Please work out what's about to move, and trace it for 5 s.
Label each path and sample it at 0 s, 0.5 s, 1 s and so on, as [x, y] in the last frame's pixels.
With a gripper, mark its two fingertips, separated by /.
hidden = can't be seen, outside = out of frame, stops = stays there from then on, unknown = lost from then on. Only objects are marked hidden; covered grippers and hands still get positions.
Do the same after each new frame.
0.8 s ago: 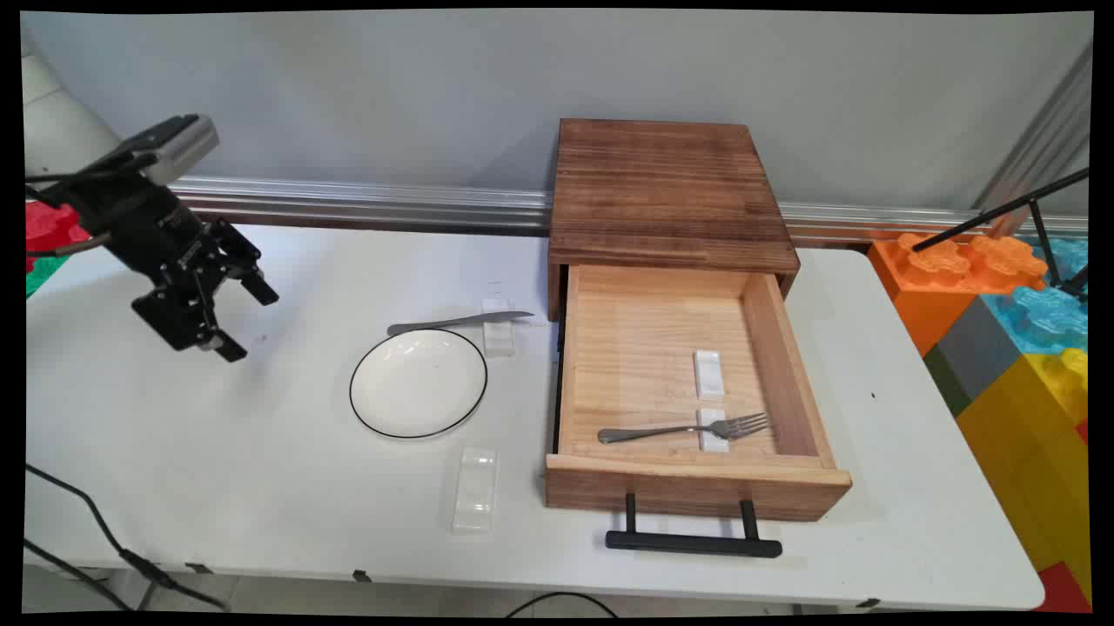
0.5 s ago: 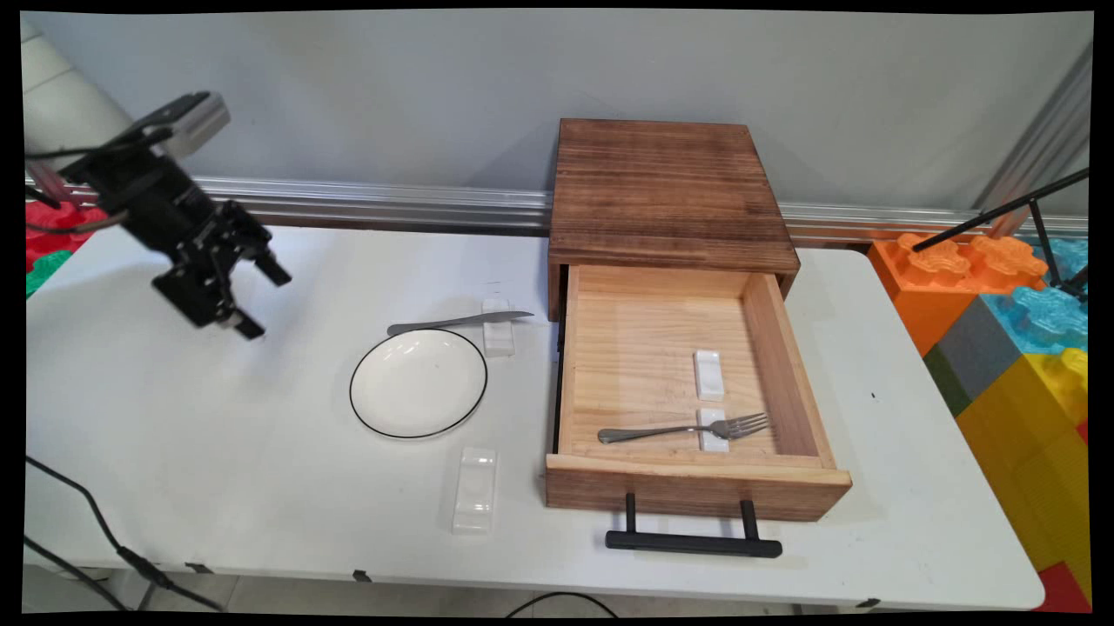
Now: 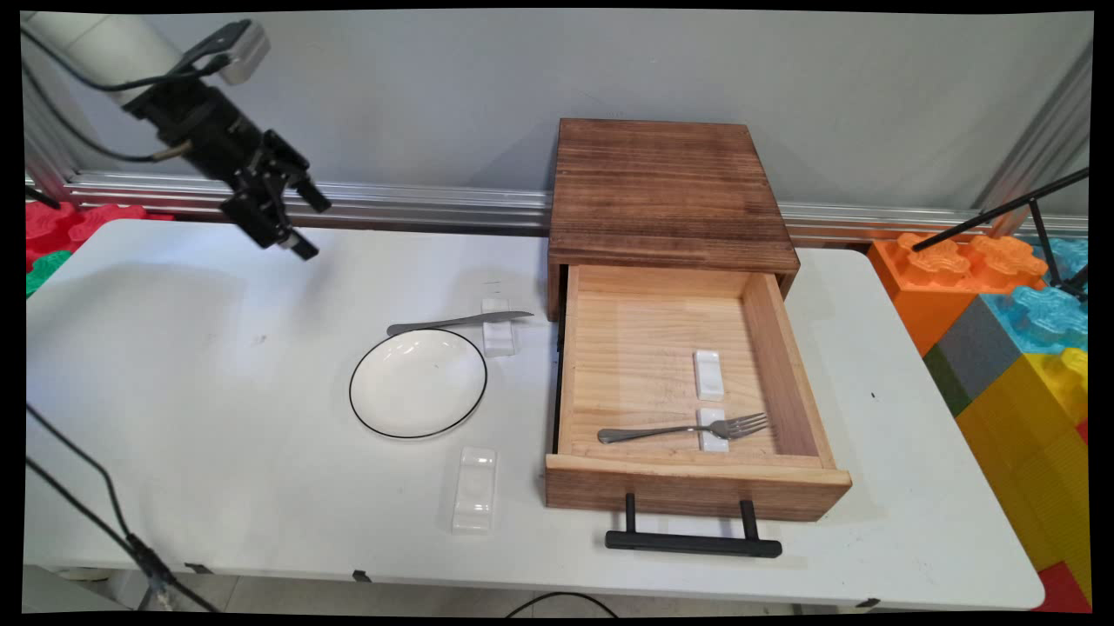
black robot gripper: [312, 254]/[326, 207] [339, 250]/[349, 204] [377, 260]/[383, 216] [408, 275]/[415, 233] [432, 290]/[438, 248] [448, 304]/[452, 262] [453, 316]/[456, 273] [454, 322]/[458, 278] [454, 325]/[458, 282] [453, 328]/[457, 286] [456, 324]/[458, 298]

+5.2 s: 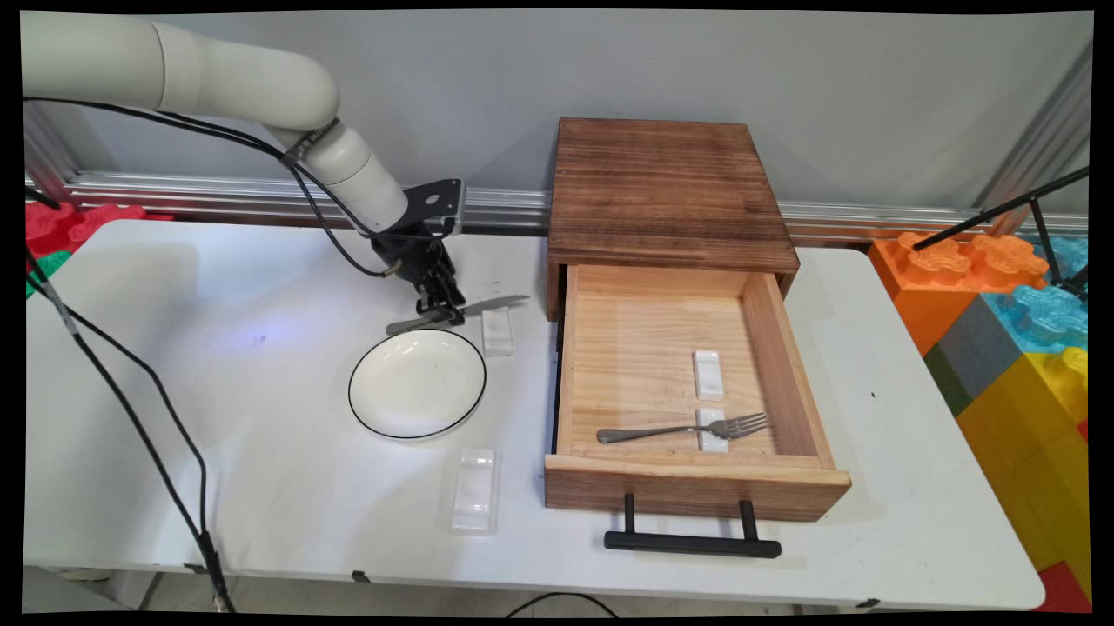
silver table knife: [458, 313] [448, 303] [438, 293] [447, 276] [491, 243] [575, 241] [643, 259] [666, 293] [682, 322] [679, 336] [676, 349]
black robot gripper: [458, 322]/[460, 304] [447, 312]/[449, 295] [437, 302]/[439, 286] [445, 285]/[446, 269] [489, 255]/[490, 238] [572, 254]/[571, 235] [639, 272]/[637, 254] [661, 306]/[659, 288] [677, 334]/[675, 317] [675, 347]/[674, 330] [674, 360]/[672, 344]

